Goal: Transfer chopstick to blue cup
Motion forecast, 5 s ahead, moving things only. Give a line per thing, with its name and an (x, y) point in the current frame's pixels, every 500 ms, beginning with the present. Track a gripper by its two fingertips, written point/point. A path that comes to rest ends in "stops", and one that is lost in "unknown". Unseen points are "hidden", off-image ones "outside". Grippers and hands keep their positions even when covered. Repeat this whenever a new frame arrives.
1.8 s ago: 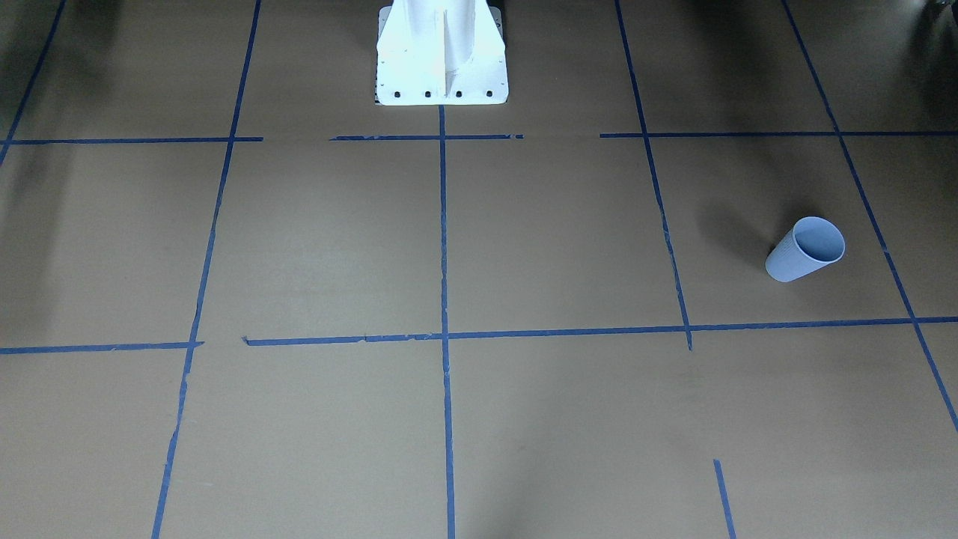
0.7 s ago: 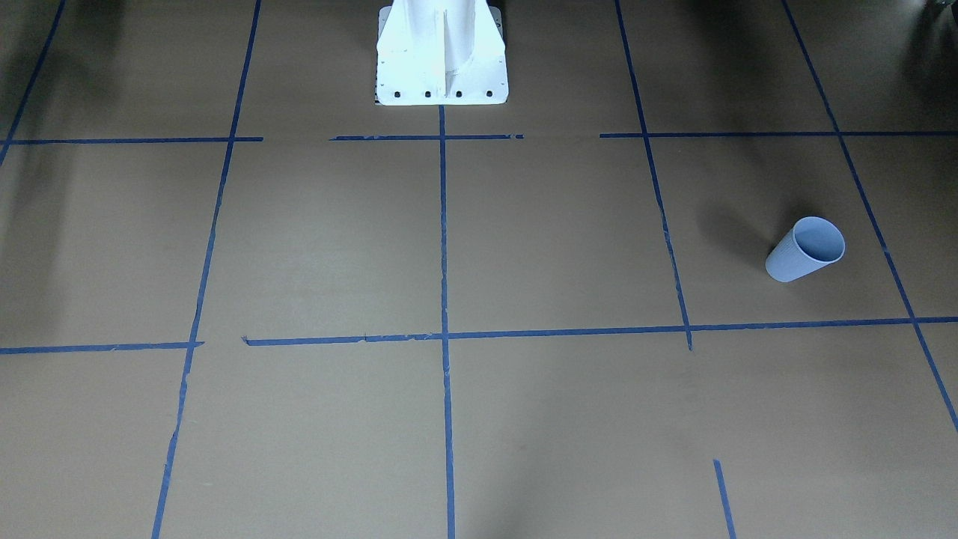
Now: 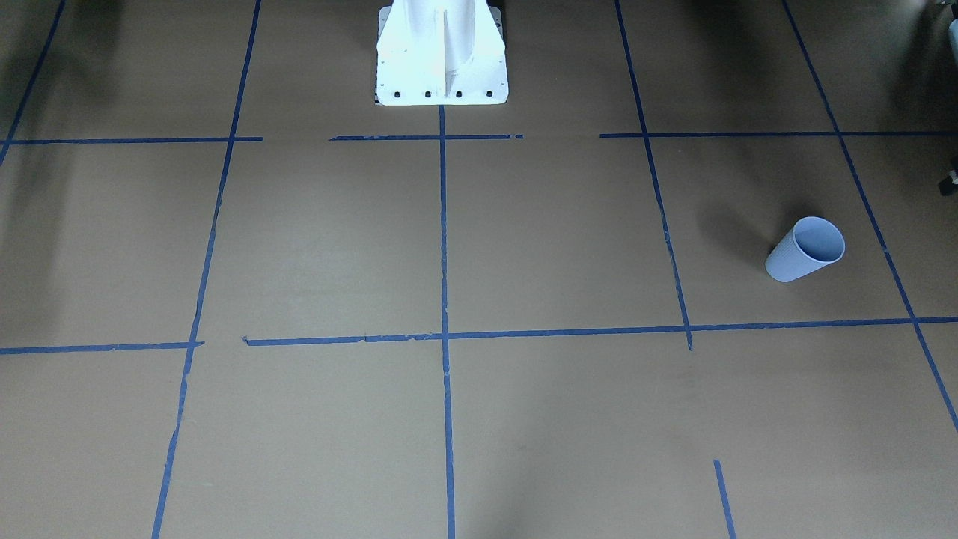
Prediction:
blue cup: (804, 250) (804, 250) (801, 253) (792, 261) (783, 269) (677, 267) (549, 262) (456, 259) (451, 258) stops
robot's left gripper: outside/(944, 192) (927, 225)/(874, 220) (888, 245)/(837, 240) (854, 254)/(811, 248) (809, 268)/(806, 268) (695, 277)/(693, 277) (528, 257)/(526, 257) (476, 261)/(474, 261) (471, 259)/(469, 259) (479, 258)/(456, 258) (527, 266)/(469, 266)

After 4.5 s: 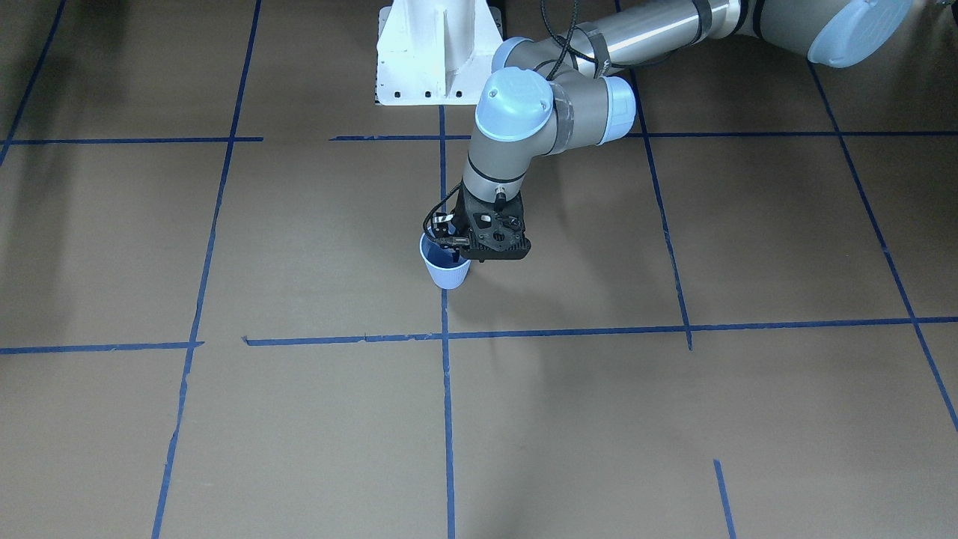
robot's left gripper: (477, 258)/(458, 258) (524, 265)/(467, 265) (539, 272)/(481, 273) (540, 272)/(481, 272) (540, 271)/(481, 272) (540, 271)/(481, 271) (540, 268)/(481, 267) (544, 263)/(486, 262) (544, 263)/(485, 262) (547, 263)/(488, 262) (564, 271)/(505, 271)
robot's right gripper: outside outside outside outside outside outside outside outside outside outside (146, 260)/(141, 262)

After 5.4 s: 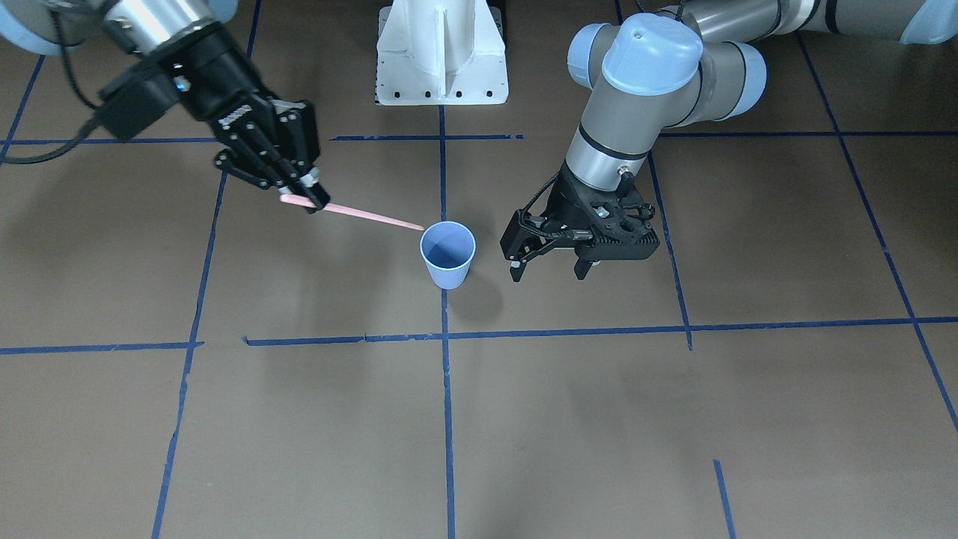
pink chopstick: (352, 213) (396, 214) (411, 232) (423, 252) (427, 259) stops
robot's left gripper: (574, 276)/(516, 278) (575, 277)/(517, 279) (575, 277)/(516, 278) (575, 278)/(517, 279) (633, 286)/(576, 287) (818, 291)/(758, 285) outside outside outside outside outside
robot's right gripper: (325, 210)/(320, 212) (379, 207)/(374, 209) (391, 215)/(386, 216) (422, 219)/(399, 224) (367, 187)/(305, 203) (137, 244)/(61, 259) outside outside outside outside outside

